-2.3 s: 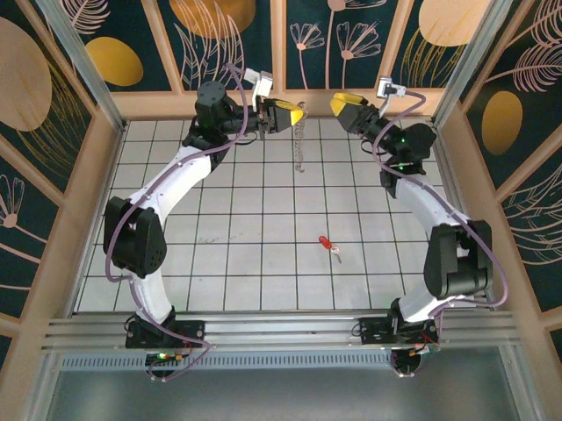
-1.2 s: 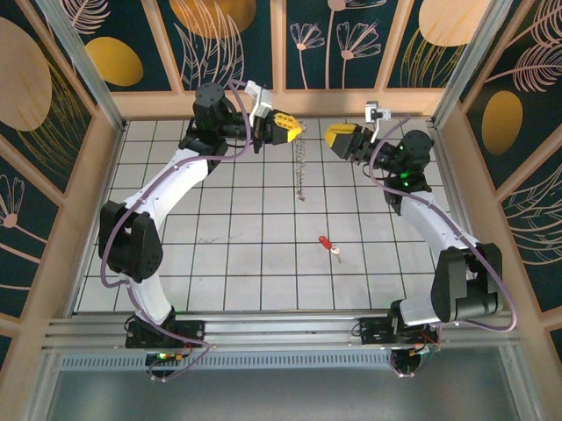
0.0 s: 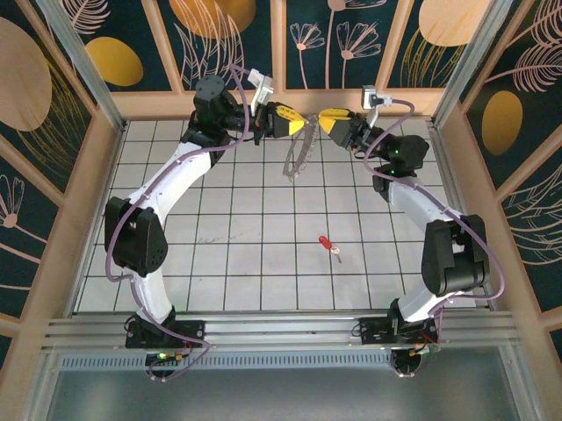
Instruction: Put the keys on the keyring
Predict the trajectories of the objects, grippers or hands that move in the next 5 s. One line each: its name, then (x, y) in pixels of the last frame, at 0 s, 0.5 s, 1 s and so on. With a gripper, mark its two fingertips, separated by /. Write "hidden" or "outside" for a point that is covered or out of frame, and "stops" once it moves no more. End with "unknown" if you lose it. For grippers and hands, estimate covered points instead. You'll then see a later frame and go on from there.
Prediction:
large metal keyring holder: (302, 148) (299, 152) (300, 159) (301, 157) (302, 155) (303, 153) (309, 147) (313, 129) (306, 129) (302, 125) (306, 130)
robot's left gripper: (301, 121)/(301, 122) (301, 123)/(301, 123) (302, 125)/(302, 125) (302, 125)/(302, 125) (302, 124)/(302, 125) (302, 115)/(302, 120) (300, 110)/(301, 117) (297, 95)/(297, 102) stops
robot's right gripper: (322, 118)/(321, 113) (311, 122)/(311, 118) (310, 123)/(309, 119) (308, 125)/(308, 121) (306, 125)/(306, 123) (310, 121)/(310, 121) (318, 114)/(318, 114) (321, 98)/(321, 98) (314, 93)/(314, 93) (310, 94)/(310, 94) (310, 95)/(310, 95)

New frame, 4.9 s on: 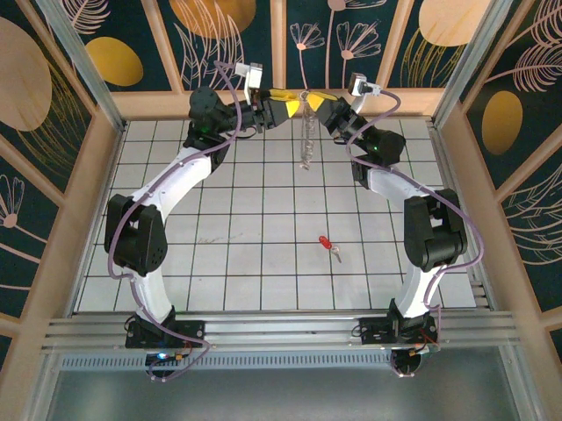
large metal keyring holder: (307, 130) (302, 129) (301, 132) (303, 136) (303, 137) (302, 138) (301, 139) (299, 140) (300, 139) (292, 146) (290, 152)
robot's left gripper: (296, 97)/(297, 103) (297, 100)/(299, 106) (297, 96)/(298, 103) (297, 98)/(298, 102) (297, 99)/(297, 102) (297, 102)/(297, 103) (296, 103)/(297, 106) (296, 105)/(296, 105) (295, 107)/(295, 107) (288, 120)/(289, 120) (284, 124)/(284, 125)
robot's right gripper: (310, 95)/(310, 95) (309, 96)/(309, 96) (307, 98)/(307, 98) (306, 99)/(306, 99) (304, 100)/(304, 100) (303, 101)/(303, 101) (303, 102)/(303, 102) (303, 102)/(303, 102) (309, 106)/(306, 101) (324, 131)/(330, 131) (324, 198)/(336, 204)

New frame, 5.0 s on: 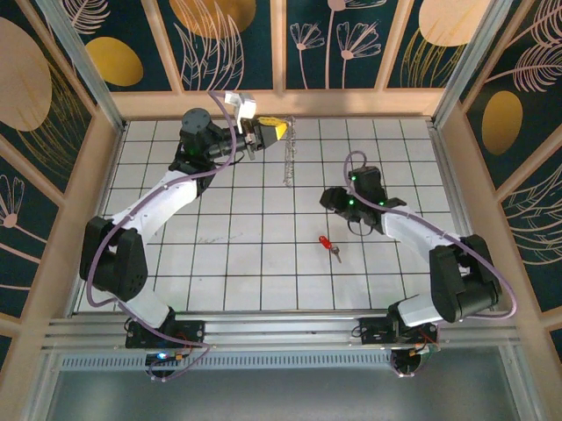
robot's right gripper: (324, 199)/(336, 205) (327, 227)/(336, 231) (331, 235)/(339, 239) (331, 239)/(338, 243) (328, 241)/(335, 244) (330, 243)/(339, 247) (329, 244)/(339, 248) (330, 246)/(338, 249) stops

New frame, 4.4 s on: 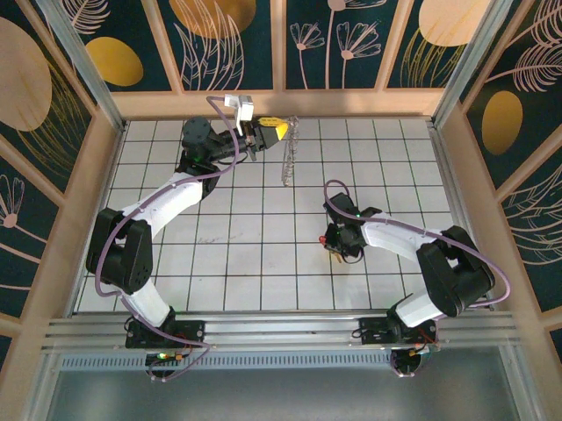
large metal keyring holder: (291, 151) (291, 151) (291, 152) (291, 152) (293, 150) (298, 148) stops
key with red tag: (330, 247) (329, 246) (329, 238) (334, 204) (334, 172) (335, 146) (335, 136) (325, 139) (327, 142) (321, 140) (314, 135)
robot's left gripper: (285, 124)/(285, 125) (285, 125)/(285, 125) (285, 125)/(285, 125) (286, 125)/(286, 126) (289, 124)/(289, 124) (291, 120)/(292, 120) (303, 122)/(303, 123) stops
robot's right gripper: (332, 246)/(337, 248) (334, 246)/(335, 247) (333, 239)/(333, 239) (336, 197)/(336, 197) (337, 161)/(337, 161) (341, 137)/(341, 137) (339, 128)/(339, 128) (329, 133)/(329, 133) (331, 136)/(331, 136) (326, 136)/(326, 136) (316, 128)/(316, 128)

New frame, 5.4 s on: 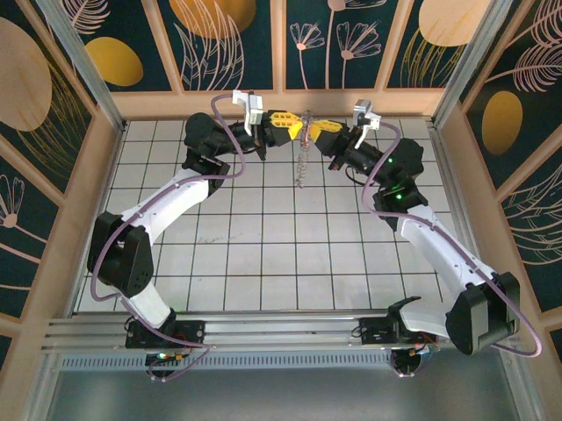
large metal keyring holder: (303, 149) (305, 146) (299, 149) (292, 153) (295, 156) (297, 160) (300, 160) (302, 158) stops
key with red tag: (308, 131) (311, 139) (321, 181) (329, 218) (329, 230) (317, 229) stops
robot's left gripper: (300, 122)/(300, 123) (301, 121)/(301, 121) (292, 121)/(292, 122) (290, 129)/(290, 129) (290, 133)/(290, 133) (291, 136)/(292, 137) (299, 137)/(299, 138) (301, 133)/(301, 134) stops
robot's right gripper: (312, 125)/(312, 125) (314, 126)/(314, 126) (325, 172)/(325, 172) (332, 216)/(332, 216) (334, 227)/(334, 227) (329, 197)/(340, 202) (332, 137)/(339, 137) (320, 136)/(323, 134) (311, 135)/(313, 134) (308, 133)/(310, 132) (306, 131)/(308, 131)

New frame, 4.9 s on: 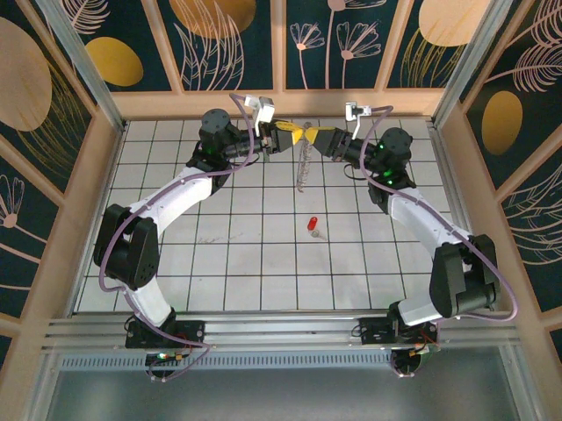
robot's left gripper: (300, 130)/(300, 131) (300, 130)/(300, 130) (298, 128)/(298, 128) (286, 117)/(292, 122) (280, 109)/(286, 118) (290, 112)/(293, 121) (295, 117)/(295, 124) (295, 118)/(295, 125) (296, 121)/(295, 127) (298, 125)/(297, 130) (298, 126)/(298, 130)

